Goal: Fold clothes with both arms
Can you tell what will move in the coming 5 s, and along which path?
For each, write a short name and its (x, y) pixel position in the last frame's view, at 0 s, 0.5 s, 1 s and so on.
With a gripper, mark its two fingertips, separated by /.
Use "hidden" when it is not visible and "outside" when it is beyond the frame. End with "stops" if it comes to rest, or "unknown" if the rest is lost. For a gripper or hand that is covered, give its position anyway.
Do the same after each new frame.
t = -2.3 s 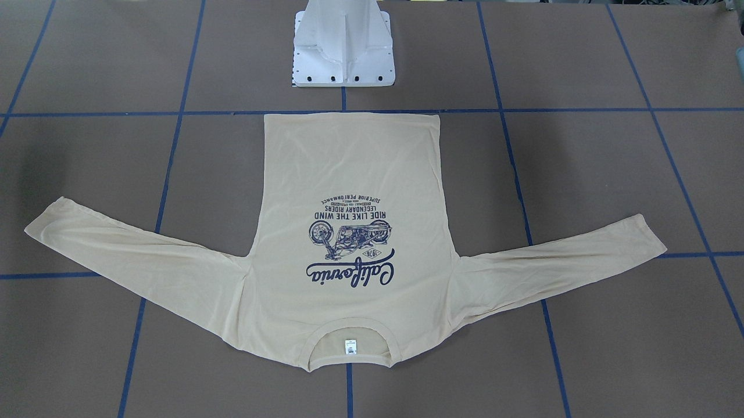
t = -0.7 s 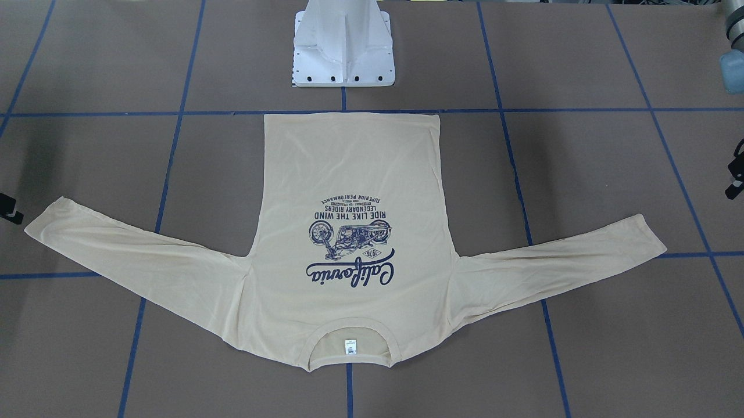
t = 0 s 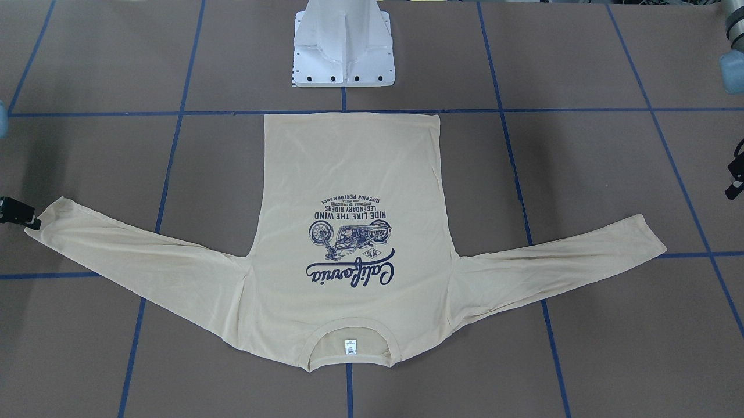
cream long-sleeve shirt: (348, 252) (348, 252) (348, 252) (348, 252) (349, 252) (356, 252) (370, 250) (382, 248) stops
robot's left gripper: outside/(730, 198) outside/(730, 198) outside/(730, 198) outside/(730, 197) outside/(730, 198) outside/(729, 200) outside/(728, 200) outside/(727, 200) outside/(707, 203) (727, 225)/(681, 210) (694, 229)/(653, 218)
robot's right gripper: (38, 227)/outside (41, 229)/(3, 232) (47, 228)/(12, 231) (43, 231)/(29, 231) (43, 235)/(42, 235) (119, 254)/(118, 254) (304, 262)/(303, 262) (423, 261)/(422, 261) (458, 263)/(457, 262) (473, 270)/(464, 267) (493, 267)/(454, 255)

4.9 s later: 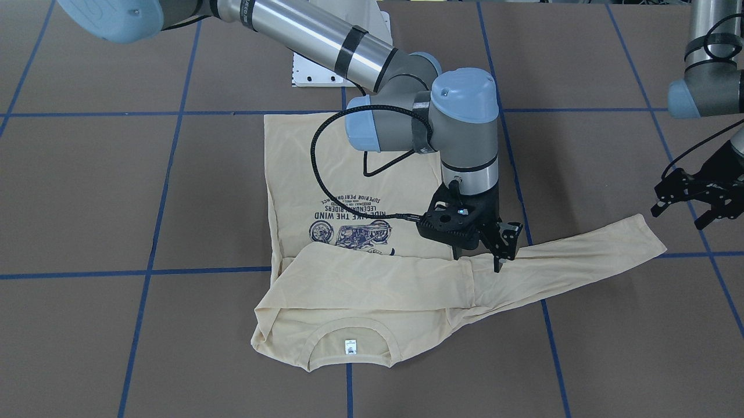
cream long-sleeve shirt: (385, 247) (385, 247) (385, 247) (385, 247) (385, 247) (385, 247) (385, 247) (385, 247) (382, 247) (377, 246) (368, 245)
robot's left gripper: (697, 227)/(656, 215) (691, 241)/(654, 232) (695, 252)/(661, 246) (691, 256)/(664, 252) (687, 255)/(660, 251) (678, 253)/(654, 250) (673, 253)/(655, 250) (670, 252)/(656, 249) (644, 244)/(643, 244) (576, 249)/(575, 248) (408, 228)/(408, 228)
robot's right gripper: (494, 268)/(459, 258) (434, 272)/(389, 259) (352, 282)/(309, 270) (334, 281)/(292, 270) (332, 277)/(290, 267) (332, 276)/(290, 267) (334, 276)/(291, 266) (334, 275)/(292, 266) (326, 276)/(284, 266) (242, 280)/(199, 276) (146, 288)/(99, 290)

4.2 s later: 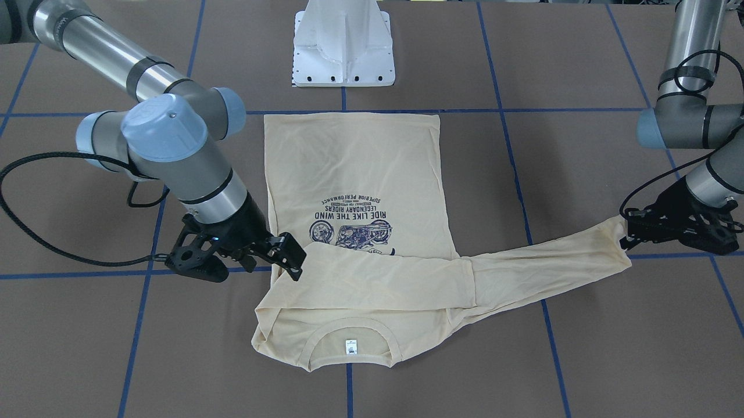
cream long-sleeve shirt: (381, 247) (373, 246) (364, 244) (358, 243) stops
robot's left gripper: (625, 246)/(624, 246) (500, 238)/(499, 238) (336, 233)/(336, 233) (271, 233)/(271, 233) (293, 228)/(259, 232) (373, 203)/(340, 201) (390, 201)/(359, 198) (391, 201)/(360, 198) (392, 202)/(361, 199) (391, 201)/(360, 199) (398, 200)/(367, 199)
robot's right gripper: (298, 276)/(256, 269) (194, 285)/(149, 284) (126, 287)/(79, 290) (116, 284)/(68, 287) (147, 260)/(104, 260) (248, 177)/(215, 173) (283, 124)/(255, 116) (283, 123)/(256, 114) (282, 122)/(258, 115) (276, 120)/(268, 117) (271, 111)/(271, 110)

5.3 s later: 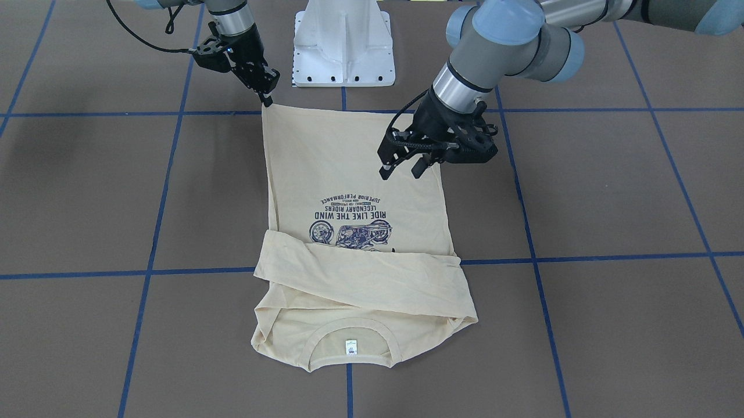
cream long-sleeve shirt: (358, 240) (358, 240) (358, 240) (358, 240) (358, 240) (358, 240) (358, 240) (358, 240) (358, 238) (359, 254) (361, 273)
robot's left gripper: (412, 180)/(383, 180) (427, 137)/(402, 141) (439, 132)/(418, 138) (442, 129)/(424, 136) (439, 121)/(422, 128) (441, 118)/(424, 124) (440, 118)/(425, 124) (431, 116)/(431, 116) (430, 105)/(429, 105) (441, 188)/(441, 188) (466, 236)/(466, 236)
robot's right gripper: (268, 106)/(268, 106) (268, 105)/(268, 105) (268, 105)/(268, 104) (269, 104)/(268, 104) (269, 104)/(268, 104) (269, 103)/(269, 103) (269, 104)/(269, 103) (269, 103)/(269, 103) (265, 111)/(264, 111) (261, 182)/(261, 182) (251, 257)/(250, 257)

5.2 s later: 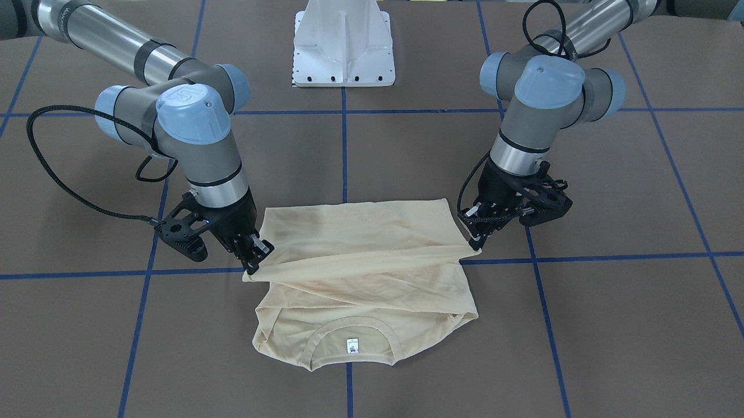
cream long-sleeve shirt: (362, 280) (361, 284) (360, 288) (359, 290) (359, 290) (358, 289) (358, 289) (354, 283) (344, 271) (334, 258) (324, 234)
robot's left gripper: (474, 246)/(474, 246) (474, 283)/(474, 283) (482, 317)/(482, 318) (484, 321)/(483, 321) (500, 328)/(487, 331) (506, 329)/(492, 332) (506, 328)/(493, 331) (508, 327)/(494, 330) (508, 327)/(494, 330) (506, 325)/(491, 329) (487, 290)/(473, 292)
robot's right gripper: (253, 270)/(252, 269) (251, 304)/(250, 303) (247, 328)/(247, 328) (252, 335)/(251, 335) (267, 346)/(240, 331) (267, 285)/(235, 270) (281, 244)/(251, 231) (288, 233)/(260, 221) (273, 237)/(266, 234) (265, 216)/(265, 216) (274, 114)/(273, 114)

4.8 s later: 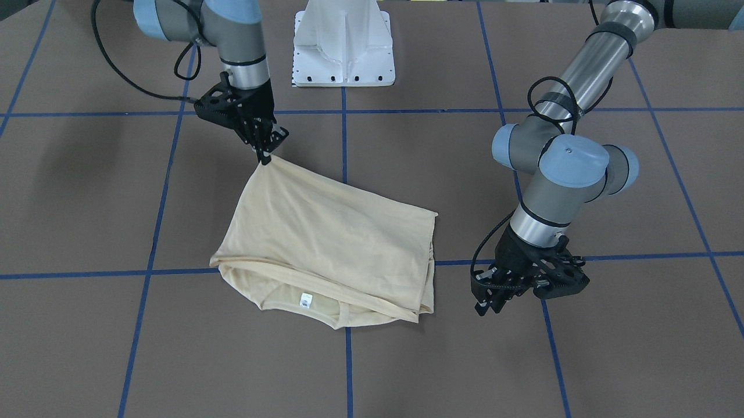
cream long-sleeve shirt: (329, 251) (318, 215) (307, 178) (305, 172) (305, 172) (305, 172) (305, 172) (313, 177) (346, 200) (389, 230) (389, 232)
robot's left gripper: (494, 311)/(480, 314) (476, 270)/(462, 272) (437, 211)/(423, 213) (416, 179)/(401, 183) (414, 171)/(399, 175) (411, 170)/(398, 173) (409, 172)/(399, 174) (407, 177)/(407, 177) (437, 239)/(436, 240) (474, 302)/(472, 303) (484, 301)/(470, 304)
robot's right gripper: (266, 162)/(265, 162) (280, 77)/(278, 76) (290, 75)/(263, 66) (285, 100)/(249, 89) (286, 127)/(250, 115) (285, 131)/(250, 118) (283, 134)/(248, 121) (282, 136)/(246, 123) (283, 139)/(248, 125) (304, 133)/(271, 121) (336, 142)/(312, 127)

